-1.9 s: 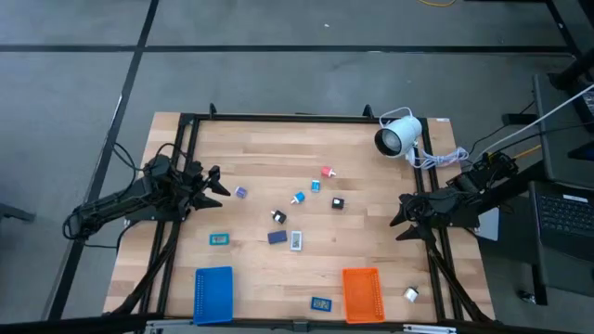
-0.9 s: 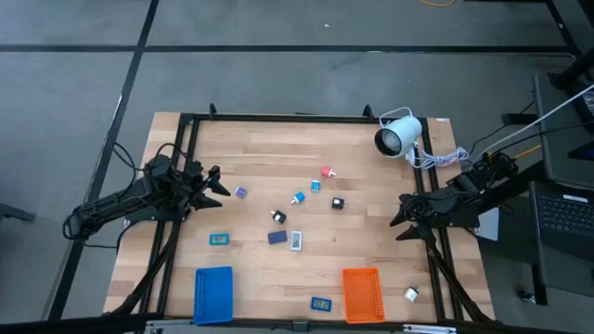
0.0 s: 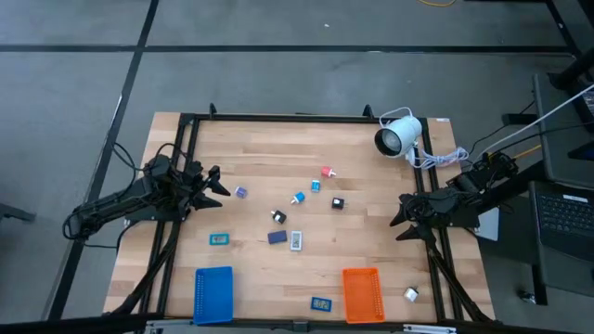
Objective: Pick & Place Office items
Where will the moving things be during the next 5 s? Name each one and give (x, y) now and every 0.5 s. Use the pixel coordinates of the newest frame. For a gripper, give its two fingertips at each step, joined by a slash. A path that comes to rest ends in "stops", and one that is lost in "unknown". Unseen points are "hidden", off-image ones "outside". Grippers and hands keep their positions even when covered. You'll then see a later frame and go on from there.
robot's left gripper: (230, 196)/(223, 205) (231, 168)/(227, 177) (193, 130)/(186, 137) (198, 128)/(190, 132) (212, 132)/(207, 134) (213, 132)/(210, 134) (219, 136)/(216, 137) (220, 137)/(217, 137) (217, 134)/(214, 133) (217, 134)/(214, 133) (214, 140)/(220, 148)
robot's right gripper: (396, 240)/(390, 226) (396, 240)/(390, 226) (396, 240)/(390, 226) (396, 239)/(390, 226) (388, 163)/(392, 160) (392, 155)/(389, 157) (397, 148)/(398, 150) (391, 152)/(390, 155) (384, 159)/(381, 163) (400, 141)/(397, 148) (409, 116)/(410, 116)

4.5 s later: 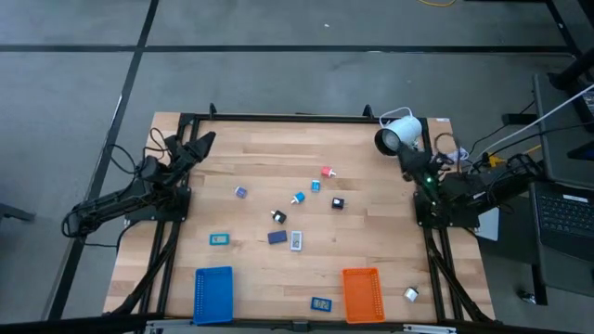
teal rectangular eraser: (219, 239) (219, 239) (219, 239) (219, 239) hidden hidden hidden hidden hidden hidden (226, 253)
robot's left gripper: (217, 134)/(214, 133) (214, 140)/(220, 148) (227, 186)/(224, 199) (233, 217)/(234, 230) (228, 228)/(229, 245) (222, 232)/(223, 250) (221, 232)/(224, 249) (222, 231)/(224, 247) (221, 235)/(223, 244) (224, 225)/(229, 231) (230, 255)/(230, 260)
robot's right gripper: (400, 141)/(397, 148) (409, 116)/(410, 116) (426, 97)/(433, 93) (425, 100)/(432, 96) (416, 110)/(423, 105) stops

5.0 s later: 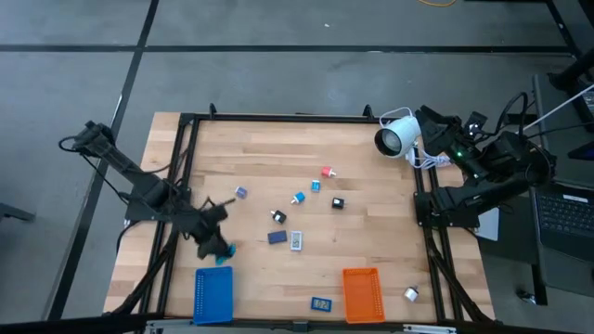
teal rectangular eraser: (226, 253) hidden (213, 298) stops
dark blue eraser: (278, 237) (278, 237) (278, 237) (278, 237) (278, 237) (278, 237) hidden hidden hidden hidden (232, 262)
robot's left gripper: (230, 255)/(230, 260) (213, 290)/(214, 297) (215, 286)/(219, 299) (240, 259)/(243, 267) (261, 196)/(266, 205) (279, 207)/(279, 223) (275, 225)/(280, 240) (274, 227)/(278, 242) (271, 230)/(276, 243) (281, 226)/(285, 233) (244, 252)/(246, 259)
robot's right gripper: (416, 111)/(421, 107) (414, 113)/(420, 107) (414, 112)/(420, 107) (414, 112)/(421, 107) (414, 113)/(420, 108) (413, 115)/(418, 109) (413, 118)/(416, 110) (411, 122)/(414, 113) stops

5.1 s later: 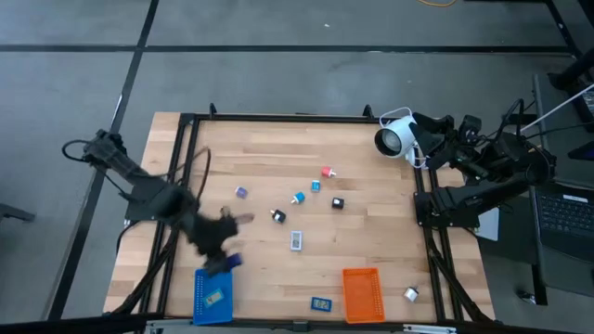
dark blue eraser: (232, 262) (218, 275) (217, 283) stops
robot's left gripper: (226, 264)/(228, 272) (204, 281)/(206, 290) (205, 280)/(209, 295) (239, 239)/(243, 251) (296, 205)/(299, 217) (325, 230)/(322, 245) (327, 259)/(323, 276) (325, 281)/(321, 298) (324, 287)/(322, 304) (325, 292)/(323, 310) (320, 299)/(319, 317)
robot's right gripper: (410, 124)/(412, 114) (409, 120)/(413, 112) (406, 120)/(411, 113) (407, 120)/(412, 112) (405, 126)/(408, 116) (405, 125)/(408, 116) (394, 131)/(398, 124) (400, 123)/(402, 115) (401, 128)/(400, 118) stops

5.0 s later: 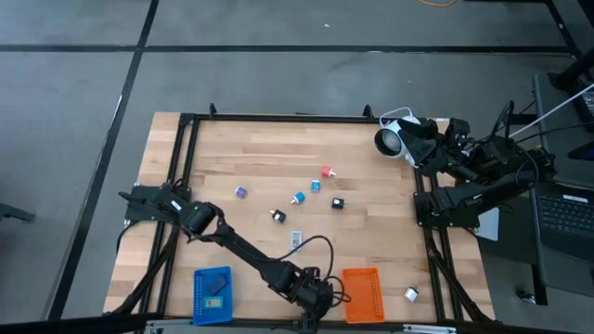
blue labeled eraser: hidden (321, 306) hidden (327, 297) (312, 285) (303, 273) (303, 275) hidden hidden (288, 290) hidden
robot's left gripper: (320, 299)/(319, 317) (320, 294)/(320, 311) (315, 296)/(316, 307) (326, 291)/(327, 294) (307, 276)/(307, 277) (299, 256)/(301, 268) (299, 258)/(305, 273) (294, 259)/(300, 275) (301, 268)/(305, 276) (296, 288)/(298, 299) (220, 306)/(224, 316)

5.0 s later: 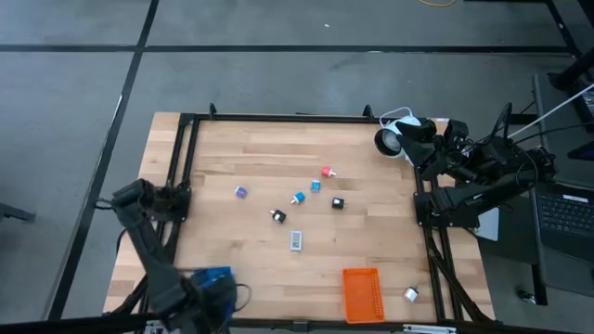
robot's left gripper: (220, 306)/(224, 316) (215, 302)/(221, 310) (206, 296)/(218, 311) (251, 231)/(266, 240) (276, 228)/(292, 233) (290, 231)/(307, 234) (288, 233)/(305, 234) (287, 241)/(302, 244) (296, 245)/(304, 247) (304, 247)/(311, 251) (241, 297)/(248, 304)
robot's right gripper: (396, 136)/(395, 124) (397, 136)/(395, 124) (397, 129)/(397, 120) (395, 130)/(395, 121) (388, 138)/(390, 127) (387, 167)/(381, 151) (386, 174)/(379, 158) (385, 169)/(378, 154) (385, 164)/(379, 149) (385, 153)/(380, 140) (381, 148)/(379, 136)

